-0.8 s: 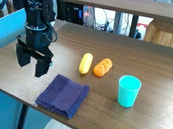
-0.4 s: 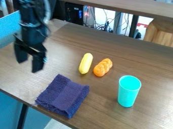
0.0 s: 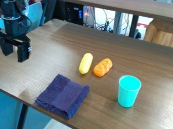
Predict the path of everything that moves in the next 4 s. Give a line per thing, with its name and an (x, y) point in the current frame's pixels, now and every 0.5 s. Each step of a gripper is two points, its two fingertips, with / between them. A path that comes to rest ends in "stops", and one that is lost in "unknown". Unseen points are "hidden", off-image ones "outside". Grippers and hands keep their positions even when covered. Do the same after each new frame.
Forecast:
cream egg-shaped toy: (22, 48) (22, 48) (22, 48) (23, 48) (24, 48) (26, 48) (25, 49) (20, 62) (15, 78)
black robot gripper: (8, 55)/(22, 61) (5, 50)/(18, 55) (2, 45)/(14, 49) (6, 47)/(18, 50) (16, 52)/(28, 54) (21, 53)/(31, 55) (19, 55)/(28, 57) (13, 67)/(21, 70) (6, 82)/(15, 88)

